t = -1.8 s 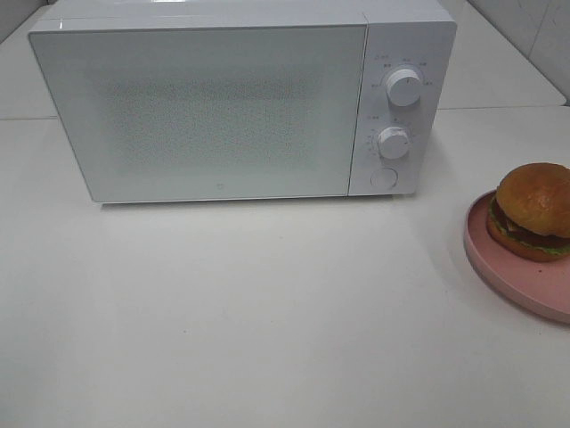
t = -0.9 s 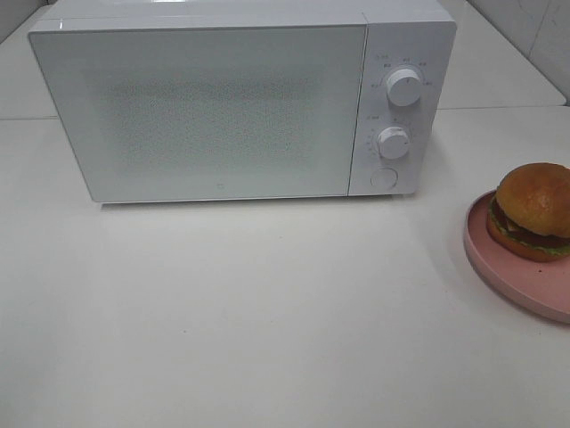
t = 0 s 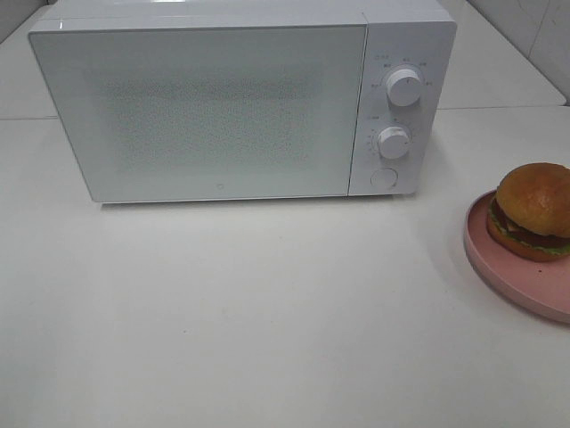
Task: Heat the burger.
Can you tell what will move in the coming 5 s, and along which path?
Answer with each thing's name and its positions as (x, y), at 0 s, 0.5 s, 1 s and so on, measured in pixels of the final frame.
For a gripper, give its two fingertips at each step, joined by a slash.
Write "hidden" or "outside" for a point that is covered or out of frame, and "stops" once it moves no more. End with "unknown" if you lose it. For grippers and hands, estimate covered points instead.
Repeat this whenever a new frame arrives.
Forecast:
right gripper: outside outside outside (552, 143)/(559, 143) (469, 165)/(476, 165) (392, 186)/(398, 186) (346, 186)/(350, 189) (347, 180)/(350, 186) (371, 180)/(374, 186) (382, 181)/(384, 187) (380, 179)/(382, 185)

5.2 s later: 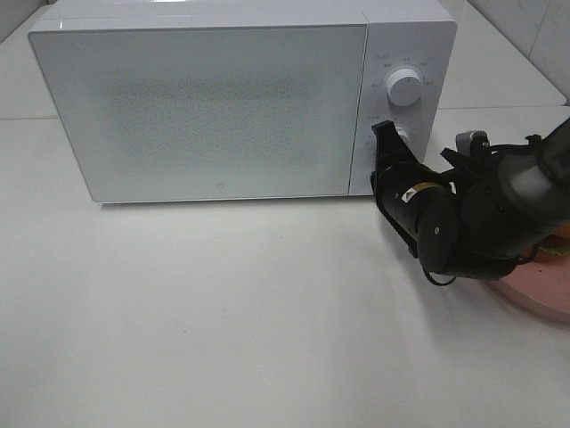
white microwave door: (210, 115) (210, 115) (193, 142) (176, 169) (132, 196) (123, 200) stops
right gripper: (378, 177)/(379, 184) (379, 178)/(381, 185) (378, 178)/(380, 184) (377, 177)/(379, 184) (372, 177)/(375, 183) (375, 182)/(380, 185) (398, 222)/(406, 222) (421, 262)/(431, 259) (393, 271)/(460, 250) (428, 264)/(490, 235) (462, 281)/(513, 256)

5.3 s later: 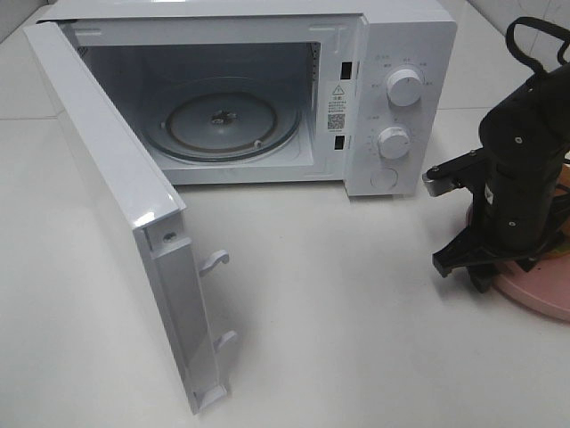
pink plate: (552, 255) (550, 257) (548, 259) (546, 260) (504, 268) (464, 273) (420, 264) (376, 253) (336, 242) (311, 205) (283, 198)
burger: (535, 211) (533, 214) (531, 216) (529, 218) (476, 222) (429, 229) (385, 231) (338, 233) (297, 225) (276, 185) (248, 182)
right gripper: (482, 291)/(527, 269) (487, 294)/(522, 275) (493, 298)/(517, 281) (499, 301)/(511, 287) (490, 329)/(500, 312) (480, 345)/(487, 325) (456, 331)/(462, 313) (426, 314)/(433, 296) (396, 296)/(402, 280) (371, 257)/(377, 241) (345, 247)/(350, 231)

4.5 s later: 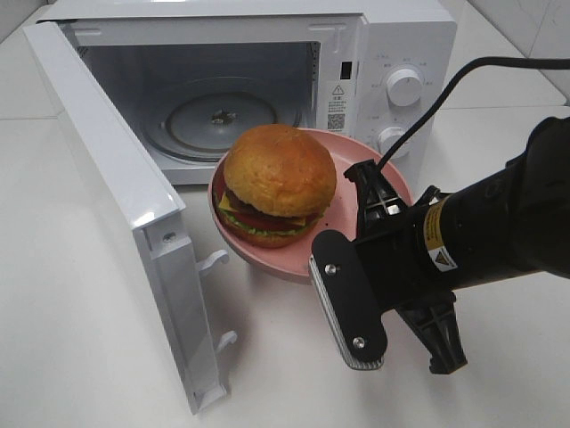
pink plate: (311, 205) (283, 198) (280, 213) (276, 228) (270, 197) (258, 190) (236, 165) (231, 139) (237, 125) stops
burger: (276, 185) (248, 182) (244, 195) (240, 209) (239, 174) (226, 170) (205, 146) (201, 117) (208, 100) (209, 100) (205, 108)
right gripper: (371, 257)/(377, 241) (345, 247)/(350, 231) (341, 261)/(346, 245) (337, 275)/(342, 259) (328, 244)/(333, 228) (312, 235)/(318, 219) (286, 206)/(291, 192) (259, 182)/(264, 169) (244, 170)/(249, 158) (237, 166)/(243, 154) (236, 171)/(250, 159)

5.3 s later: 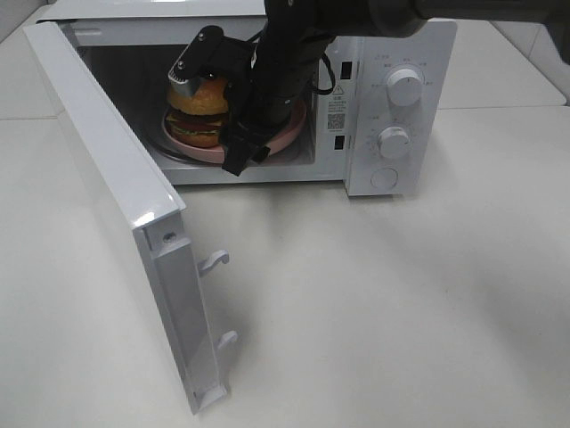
right gripper: (234, 173)/(259, 160) (238, 175)/(257, 160) (242, 175)/(275, 154) (262, 180)/(307, 163) (330, 164)/(382, 154) (428, 133)/(485, 131) (517, 125)/(568, 128) (567, 194)/(568, 198) outside outside outside

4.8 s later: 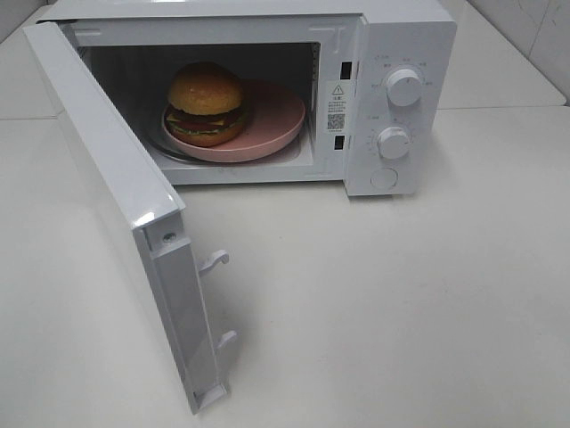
white microwave door: (123, 200) (123, 200) (123, 200) (123, 200) (123, 200) (123, 200) (169, 172) (205, 140) (210, 120) stops
left gripper: outside outside outside outside outside (18, 205)/(23, 210) (62, 159)/(68, 164) (102, 133)/(107, 138) (178, 131)/(183, 137) (273, 129)/(278, 134) (341, 121)/(346, 127)

